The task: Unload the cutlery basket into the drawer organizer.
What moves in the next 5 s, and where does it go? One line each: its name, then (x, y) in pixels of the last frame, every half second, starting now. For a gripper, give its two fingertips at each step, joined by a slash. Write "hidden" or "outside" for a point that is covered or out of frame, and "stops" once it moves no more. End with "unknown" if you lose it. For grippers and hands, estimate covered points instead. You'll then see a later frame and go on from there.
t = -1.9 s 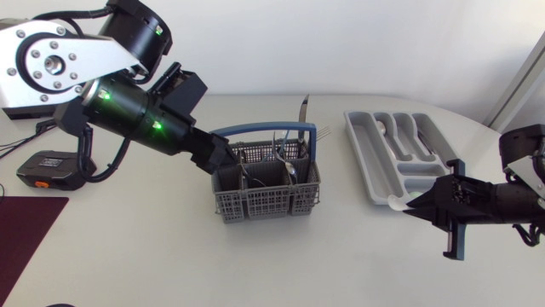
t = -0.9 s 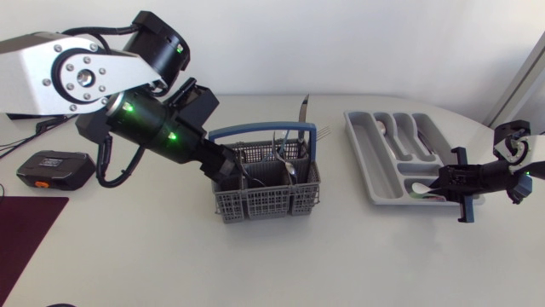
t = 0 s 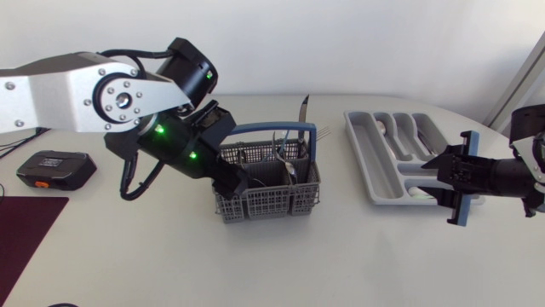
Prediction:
gray cutlery basket with blue handle: (265, 177) (265, 177) (255, 176) (245, 174) stops
metal teaspoon: (251, 177) (251, 177) (243, 174) (235, 172) stops
metal teaspoon: (292, 177) (292, 177) (283, 177) (274, 177) stops
robot's left gripper: (221, 174)/(246, 192) (196, 195)/(212, 211) (213, 206)/(219, 212) (191, 189)/(196, 193) (209, 157)/(217, 163) (217, 162)/(229, 168) (217, 166)/(229, 173) (219, 162)/(231, 168) (219, 160)/(229, 165) (225, 161)/(231, 164) (229, 159)/(230, 159)
robot's right gripper: (417, 190)/(421, 170) (354, 185)/(358, 171) (317, 198)/(318, 194) (294, 210)/(294, 207) (304, 202)/(307, 192) (313, 209)/(318, 196) (318, 211)/(322, 197) (319, 214)/(323, 200) (319, 215)/(323, 201) (320, 218)/(324, 204) (320, 219)/(324, 206)

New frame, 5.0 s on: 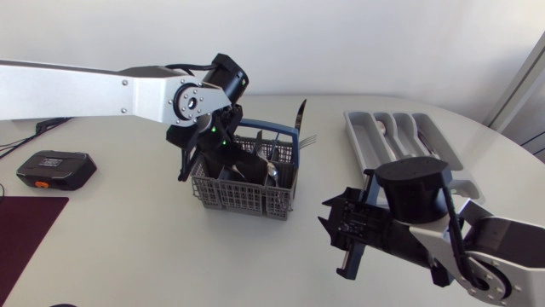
metal teaspoon: (237, 171) (233, 160) (230, 150) (226, 147) (254, 172) (276, 182) (276, 185) (276, 187) (277, 189) (305, 189) (360, 185)
robot's left gripper: (229, 159)/(230, 159) (227, 152)/(228, 152) (222, 128)/(222, 128) (199, 120)/(199, 121) (227, 158)/(227, 159) (250, 166)/(251, 166) (254, 172)/(254, 172) (253, 173)/(254, 173) (251, 172)/(255, 175) (237, 131)/(263, 141) (242, 150)/(269, 163)
robot's right gripper: (320, 219)/(324, 206) (320, 221)/(325, 207) (321, 220)/(325, 206) (327, 216)/(333, 201) (308, 199)/(316, 182) (275, 202)/(282, 186) (268, 194)/(275, 180) (272, 184)/(273, 182) (273, 185)/(273, 185) (306, 198)/(306, 198) (387, 205)/(387, 205)

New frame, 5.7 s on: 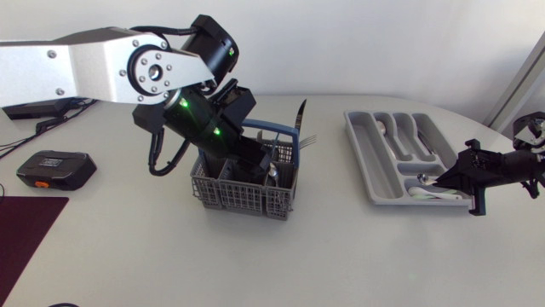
metal teaspoon: (438, 181) (432, 187) (427, 193) stops
metal teaspoon: (274, 177) (274, 177) (274, 177) (274, 177) (275, 178) (276, 178) (277, 178) (279, 179) (281, 180) (283, 179) (285, 177)
robot's left gripper: (244, 160)/(270, 174) (243, 161)/(269, 174) (242, 169)/(267, 182) (248, 173)/(269, 180) (260, 165)/(277, 169) (267, 165)/(279, 167) (272, 168)/(281, 170) (274, 169)/(282, 171) (280, 175)/(287, 177) (286, 181)/(288, 181) (280, 183)/(280, 183)
robot's right gripper: (431, 187)/(431, 187) (429, 194)/(429, 190) (435, 190)/(436, 175) (416, 197)/(422, 174) (398, 214)/(407, 190) (393, 218)/(401, 194) (392, 219)/(401, 195) (392, 218)/(401, 194) (390, 222)/(398, 198) (389, 226)/(397, 202) (389, 227)/(397, 203)

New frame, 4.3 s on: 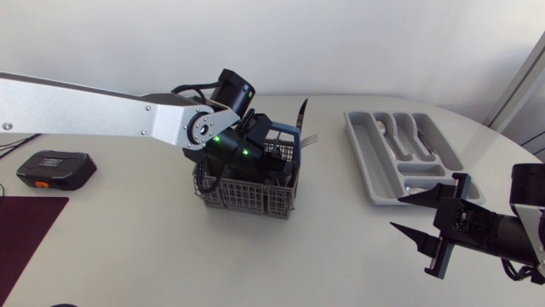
metal teaspoon: (281, 180) (285, 177) (285, 177) (285, 177) (285, 177) (287, 177) (289, 174) stops
robot's left gripper: (284, 176)/(289, 177) (281, 184)/(281, 184) (281, 181)/(286, 183) (276, 169)/(287, 173) (281, 169)/(293, 174) (283, 170)/(292, 174) (289, 172)/(291, 173) (290, 169)/(293, 170) (290, 169)/(299, 173) (291, 158)/(300, 162) (293, 163)/(299, 166)

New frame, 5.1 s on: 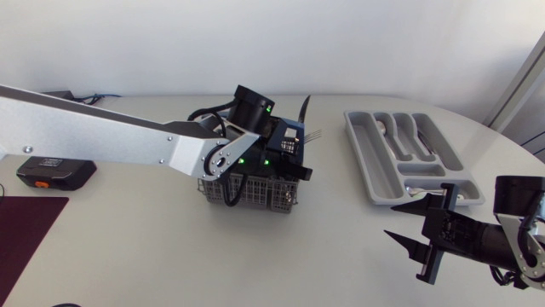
gray cutlery basket with blue handle: (250, 167) (241, 162) (229, 158) stops
metal teaspoon: (290, 173) (278, 169) (260, 162) (252, 145) (239, 134) (253, 135) (266, 136) (281, 150) (298, 184) (315, 218) (317, 218)
robot's left gripper: (296, 164)/(299, 165) (294, 164)/(295, 164) (269, 153)/(269, 153) (255, 130)/(255, 130) (242, 120)/(242, 120) (234, 74)/(234, 74) (262, 103)/(262, 103) (294, 156)/(294, 156) (318, 204)/(318, 204) (322, 216)/(322, 216) (324, 216)/(324, 216)
robot's right gripper: (383, 233)/(390, 210) (383, 234)/(390, 211) (382, 238)/(389, 214) (381, 238)/(387, 215) (379, 239)/(385, 216) (381, 227)/(390, 204) (373, 213)/(385, 186) (343, 218)/(352, 189) (318, 233)/(322, 200) (312, 237)/(313, 215) (310, 236)/(311, 224)

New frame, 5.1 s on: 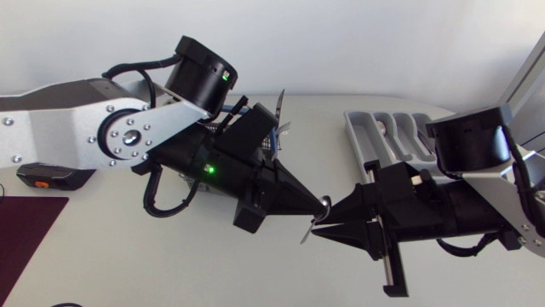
metal teaspoon: (317, 217) (342, 199) (366, 181) (409, 167) (430, 180) (426, 181) (426, 185) (425, 188) stops
robot's left gripper: (325, 215)/(325, 215) (324, 204)/(329, 214) (284, 139)/(308, 163) (237, 134)/(264, 155) (221, 137)/(247, 158) (214, 139)/(240, 158) (206, 135)/(232, 151) (220, 135)/(246, 150) (221, 132)/(248, 147) (223, 134)/(249, 148) (228, 127)/(252, 138)
robot's right gripper: (310, 235)/(311, 226) (307, 234)/(307, 233) (348, 198)/(348, 198) (408, 173)/(408, 173) (437, 188)/(437, 188) (429, 189)/(430, 187) (434, 195)/(444, 182) (436, 195)/(452, 180) (429, 185)/(447, 170) (428, 185)/(446, 170) (425, 188)/(443, 174)

